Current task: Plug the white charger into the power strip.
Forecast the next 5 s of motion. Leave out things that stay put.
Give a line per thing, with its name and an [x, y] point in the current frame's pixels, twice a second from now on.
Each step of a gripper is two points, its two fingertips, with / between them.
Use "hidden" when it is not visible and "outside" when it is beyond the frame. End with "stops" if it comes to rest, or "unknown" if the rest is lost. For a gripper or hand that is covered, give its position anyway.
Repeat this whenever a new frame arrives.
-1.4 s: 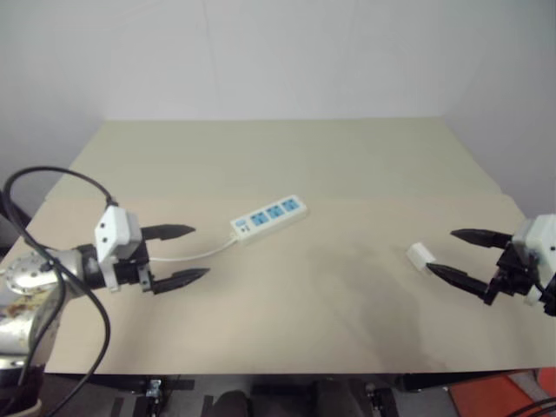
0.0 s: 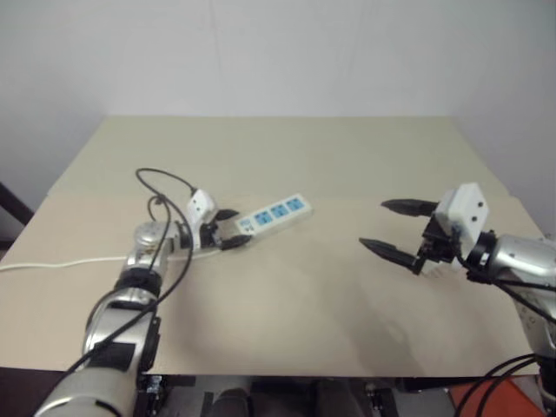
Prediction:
white power strip with blue sockets: [273, 216] [273, 216] [273, 216] [289, 236] [305, 268] [311, 281] stops
white charger: [427, 260] [427, 260] [427, 260] [427, 260] [427, 260] [429, 260] [433, 262] [434, 262] [434, 262] [431, 261] [407, 228]
left gripper: [240, 213]/[253, 236] [245, 217]/[261, 239] [249, 218]/[263, 236] [259, 225]/[269, 251] [273, 251]/[278, 282] [281, 262]/[284, 295] stops
right gripper: [381, 204]/[359, 240] [385, 205]/[362, 242] [387, 199]/[363, 237] [400, 193]/[375, 230] [433, 196]/[403, 223] [450, 208]/[418, 229] [441, 218]/[408, 249] [428, 232]/[403, 255] [429, 240]/[407, 262] [423, 246]/[412, 260] [395, 217]/[388, 225]

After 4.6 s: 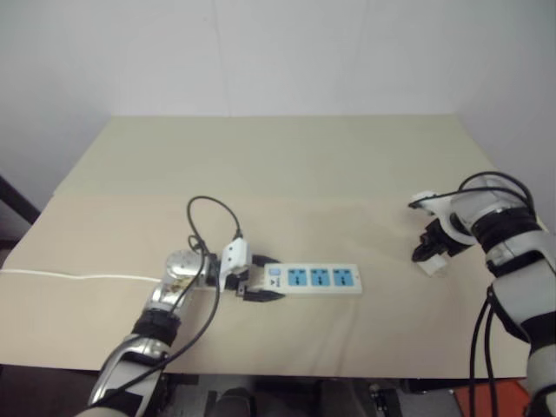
white power strip with blue sockets: [313, 279] [313, 279] [309, 278] [307, 278] [304, 278] [305, 280] [307, 283] [301, 282] [301, 282] [303, 283] [306, 282]
white charger: [431, 261] [400, 220] [324, 221] [304, 241] [283, 261] [287, 264] [294, 270] stops
left gripper: [281, 262]/[285, 295] [281, 262]/[284, 295] [278, 262]/[281, 294] [275, 262]/[279, 294] [272, 262]/[277, 295] [273, 264]/[278, 296] [275, 267]/[280, 299] [268, 267]/[274, 299] [269, 268]/[275, 300] [271, 268]/[276, 300] [274, 266]/[277, 302]
right gripper: [421, 248]/[413, 260] [388, 209]/[382, 216] [315, 207]/[310, 216] [296, 227]/[291, 238] [277, 247]/[271, 260] [281, 250]/[276, 266] [288, 256]/[283, 274] [281, 255]/[275, 273] [281, 254]/[277, 283] [301, 252]/[299, 281] [363, 242]/[361, 274]

